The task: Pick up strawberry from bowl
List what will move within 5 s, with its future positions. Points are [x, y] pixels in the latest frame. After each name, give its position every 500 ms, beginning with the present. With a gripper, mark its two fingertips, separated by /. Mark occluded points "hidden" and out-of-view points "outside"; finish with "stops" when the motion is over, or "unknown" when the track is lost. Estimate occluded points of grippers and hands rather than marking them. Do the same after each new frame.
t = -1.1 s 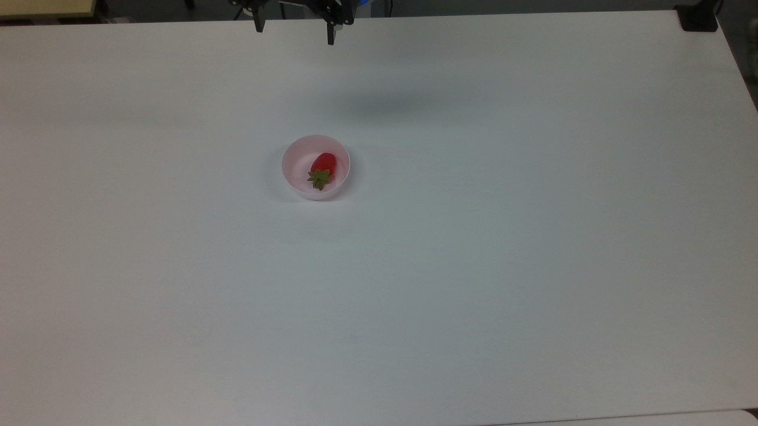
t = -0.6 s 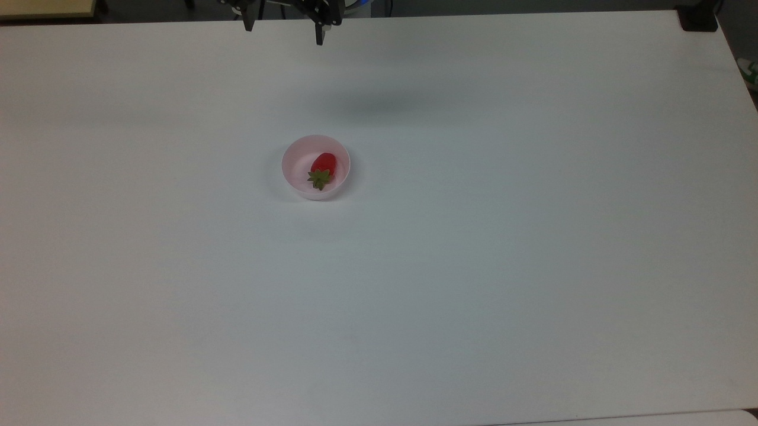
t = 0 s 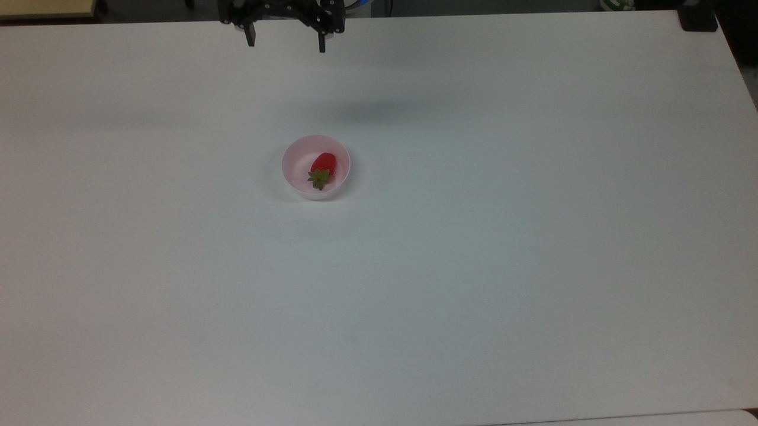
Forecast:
red strawberry: [322, 169] [322, 169] [322, 169] [322, 169] [322, 169] [322, 169] [315, 168] [309, 160] [270, 147] [191, 165] [171, 188]
robot gripper: [251, 46]/[322, 52] [263, 94]/[313, 98] [279, 130]/[324, 132] [295, 157]/[336, 160] [300, 163]/[339, 167] [301, 168]/[339, 171] [299, 171]/[331, 174] [295, 163]/[324, 167] [256, 149]/[286, 154] [177, 168]/[208, 172] [154, 188]/[190, 190]

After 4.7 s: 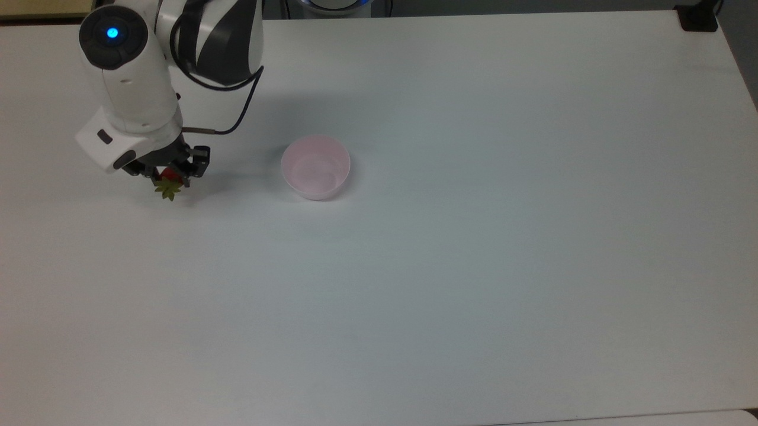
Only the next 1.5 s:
red strawberry: [171, 180] [171, 192] stops
robot gripper: [156, 183]/[187, 186] [153, 191]/[192, 192] [156, 177]/[216, 181] [236, 108]/[304, 120]

